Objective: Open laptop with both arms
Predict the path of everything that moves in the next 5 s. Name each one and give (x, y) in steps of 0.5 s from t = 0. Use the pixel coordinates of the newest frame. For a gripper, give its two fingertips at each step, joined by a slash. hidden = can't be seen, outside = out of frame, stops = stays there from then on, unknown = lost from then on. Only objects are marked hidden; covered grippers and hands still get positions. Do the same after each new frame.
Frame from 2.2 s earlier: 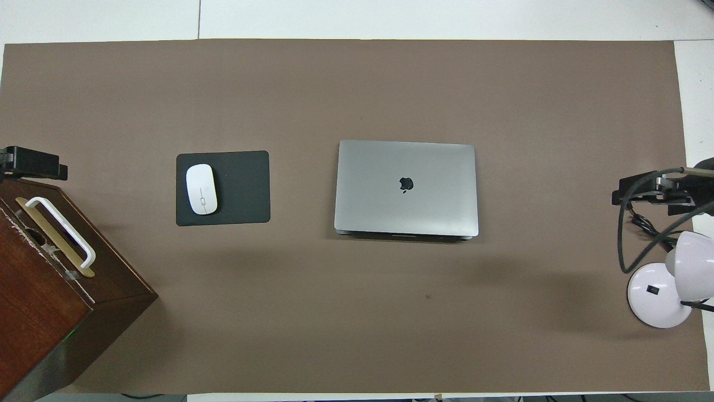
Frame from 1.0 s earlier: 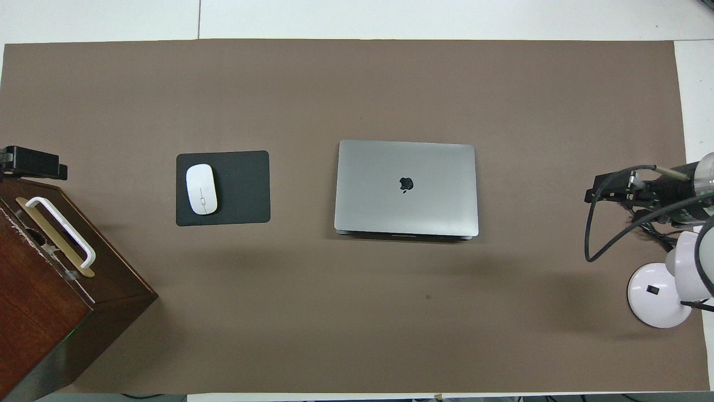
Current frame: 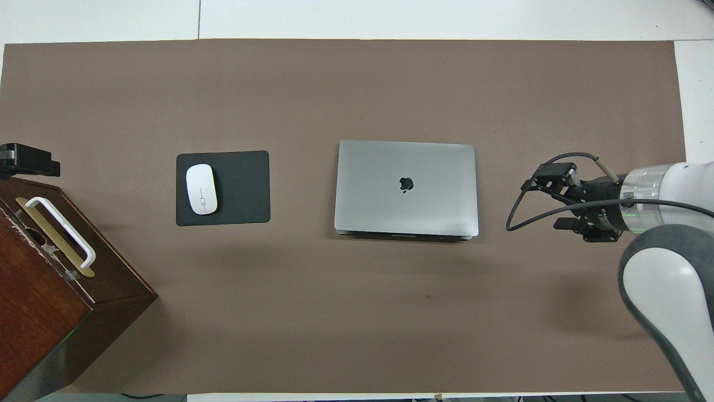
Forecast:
robot's left gripper: (41, 168)/(23, 170) (34, 135)/(33, 135) (54, 114)/(53, 114) (113, 120)/(112, 120) (162, 147)/(162, 147) (219, 173)/(219, 173) (261, 186)/(261, 186) (294, 210)/(293, 210) (319, 230)/(318, 230) (327, 233)/(327, 233) (330, 226)/(330, 226)
robot's right gripper: (543, 228)/(515, 192) (520, 233)/(499, 194) (482, 249)/(467, 209) (469, 270)/(457, 233) (460, 269)/(456, 233) (448, 269)/(445, 234) (446, 270)/(444, 235) (442, 267)/(440, 232) (439, 259)/(437, 224) (443, 242)/(440, 206) (444, 234)/(442, 199)

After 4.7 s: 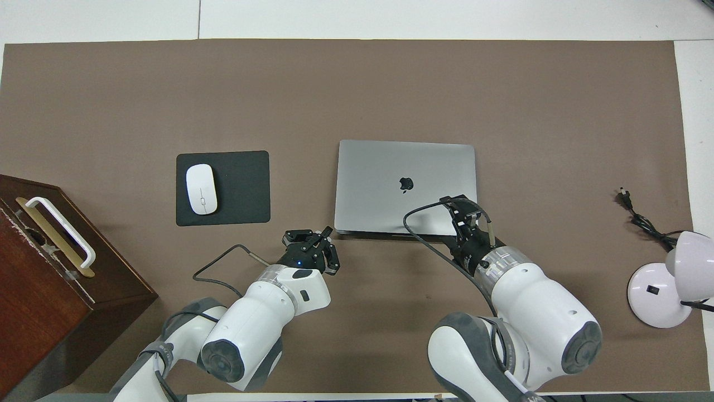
robot's left gripper: (329, 228)/(329, 228) (331, 225)/(331, 224) (335, 220)/(335, 220) (337, 219)/(337, 219) (337, 219)/(337, 219) (337, 219)/(337, 219) (337, 219)/(337, 219) (337, 219)/(337, 219) (337, 219)/(337, 219) (343, 217)/(342, 216) (343, 217)/(343, 216)
robot's right gripper: (445, 236)/(443, 200) (443, 234)/(441, 198) (441, 232)/(439, 196) (439, 231)/(437, 195) (430, 234)/(426, 199) (413, 256)/(410, 221) (419, 255)/(415, 220) (419, 237)/(417, 201) (418, 233)/(415, 197) (413, 226)/(411, 190) (409, 213)/(408, 176)

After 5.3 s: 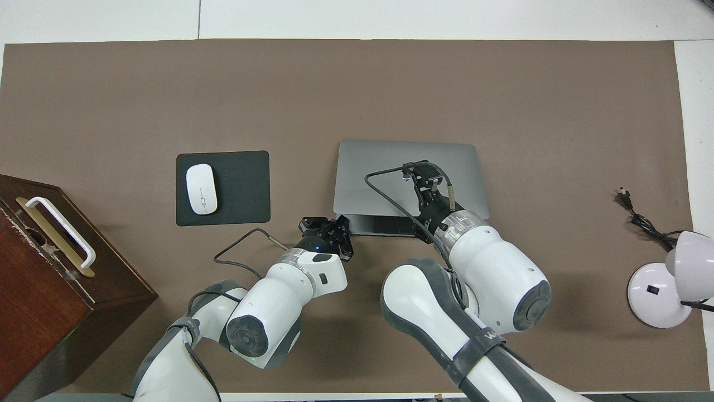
silver laptop: (408, 189) (409, 189) (409, 189) (409, 185) (409, 177) (410, 168) (411, 159) stops
robot's left gripper: (343, 217)/(343, 216) (343, 217)/(342, 216) (343, 217)/(343, 216) (343, 217)/(343, 216) (343, 217)/(343, 216) (343, 217)/(342, 216) (343, 217)/(343, 216) (343, 217)/(342, 216) (344, 208)/(343, 208) (340, 195)/(340, 195) (312, 180)/(312, 180)
robot's right gripper: (408, 203)/(407, 166) (405, 185)/(404, 147) (406, 162)/(406, 123) (407, 140)/(410, 99) (412, 122)/(417, 78) (422, 110)/(427, 65) (413, 94)/(417, 50) (400, 95)/(404, 51) (376, 100)/(386, 51) (364, 103)/(374, 53) (370, 86)/(378, 30)

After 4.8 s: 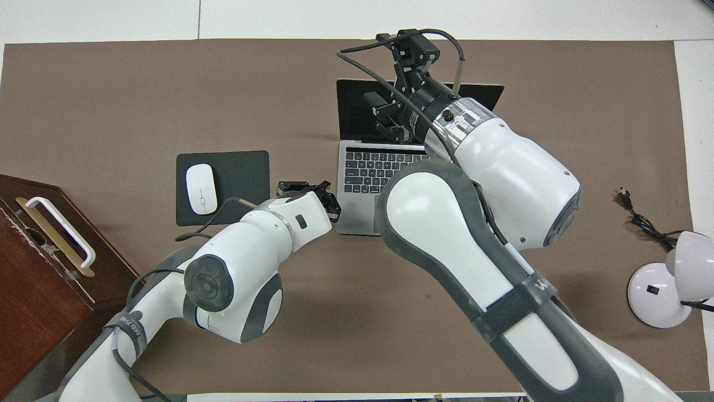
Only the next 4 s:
robot's left gripper: (328, 183)/(327, 183) (282, 174)/(282, 174) (196, 177)/(166, 168) (131, 184)/(78, 179) (72, 180)/(10, 182) (49, 172)/outside (60, 174)/outside (65, 180)/(2, 186) (65, 181)/(2, 188)
robot's right gripper: (369, 92)/(381, 39) (383, 83)/(379, 30) (407, 95)/(382, 56) (441, 129)/(401, 113) (505, 175)/(457, 170) (598, 208)/(539, 207) (669, 207)/(610, 193) (670, 208)/(612, 193) (681, 203)/(621, 194)

